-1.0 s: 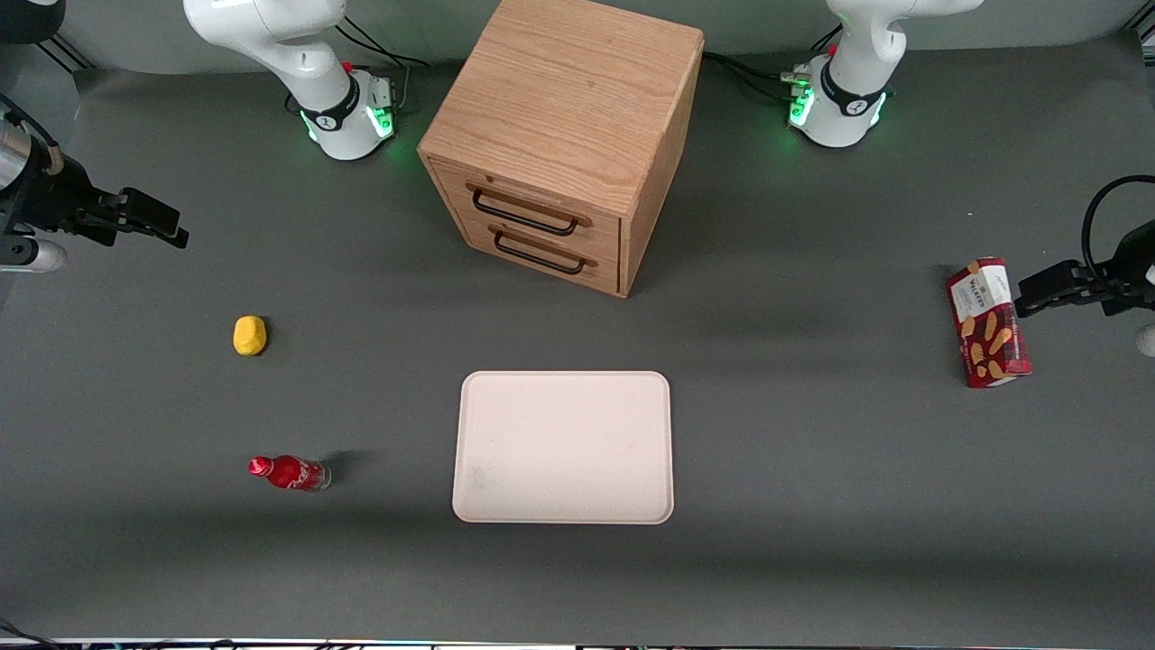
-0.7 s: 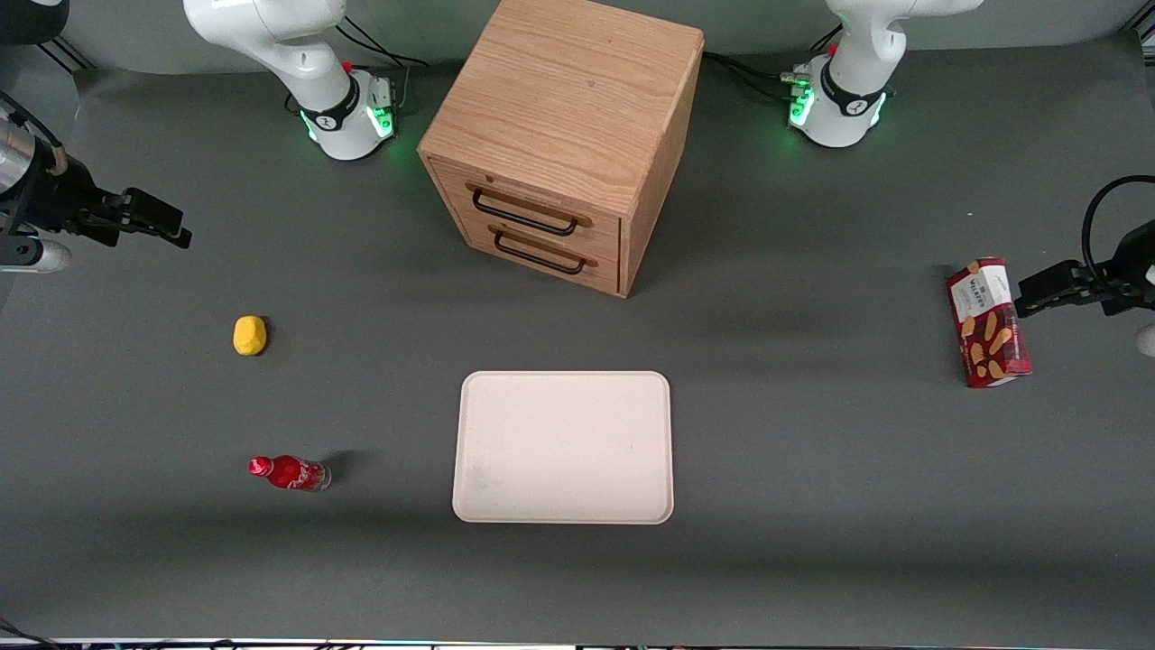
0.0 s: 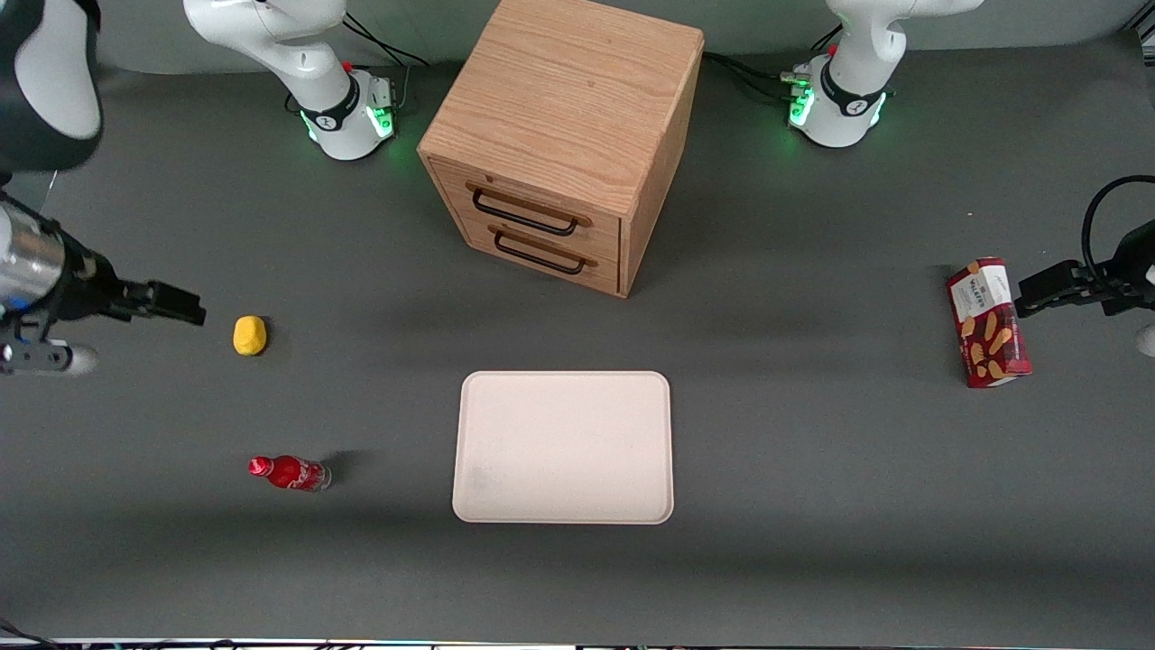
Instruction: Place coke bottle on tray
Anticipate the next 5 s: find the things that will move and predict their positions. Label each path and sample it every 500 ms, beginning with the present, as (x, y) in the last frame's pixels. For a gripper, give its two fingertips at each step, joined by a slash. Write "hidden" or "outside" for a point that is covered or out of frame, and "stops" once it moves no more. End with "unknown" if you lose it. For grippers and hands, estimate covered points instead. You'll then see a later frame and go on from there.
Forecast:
red coke bottle: (292, 473) (292, 473) (292, 473) (292, 473) (292, 473) (292, 473) (285, 466) (263, 442) (254, 409) (362, 432) (417, 453)
gripper: (134, 314)/(201, 317) (176, 398)/(238, 402) (214, 436)/(271, 437) (232, 461)/(286, 461) (247, 466)/(295, 466) (264, 467)/(287, 467) (261, 468)/(285, 468) (231, 432)/(257, 430) (203, 395)/(233, 389) (328, 418)/(358, 410) (404, 453)/(431, 447)

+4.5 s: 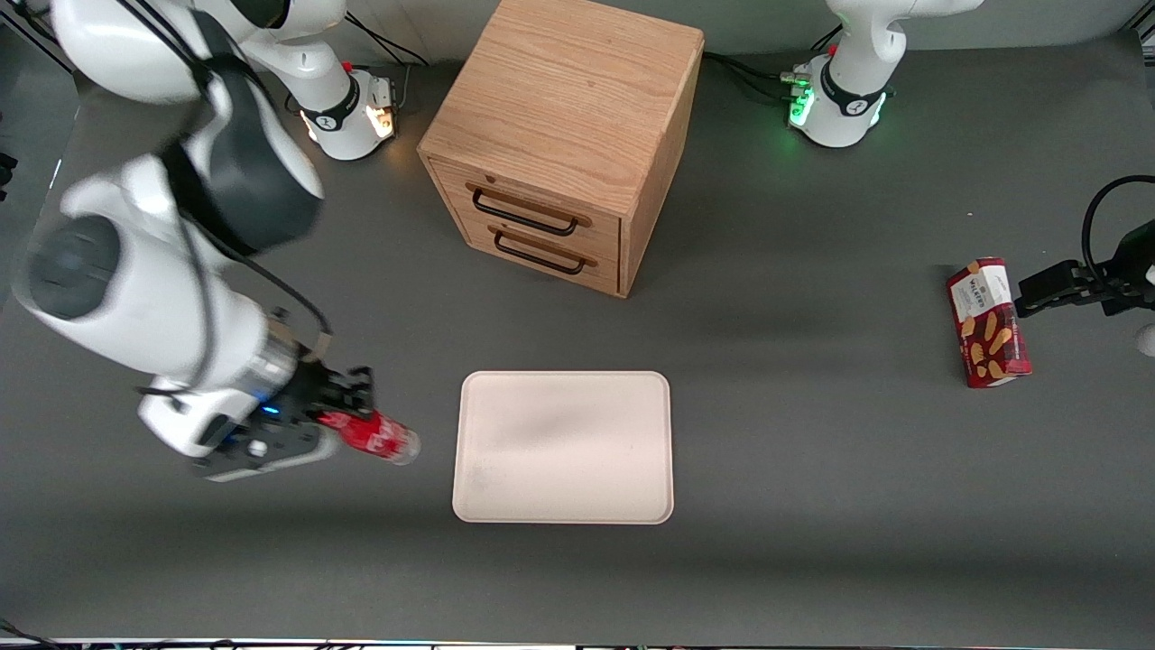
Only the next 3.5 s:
red coke bottle: (370, 433) (420, 455) (468, 475) stops
gripper: (337, 421)/(368, 414) (407, 456)/(434, 450) (442, 468)/(467, 461) (445, 470)/(469, 463) (444, 470)/(473, 462) (431, 478)/(485, 462) (415, 483)/(470, 469) (304, 421)/(367, 415)

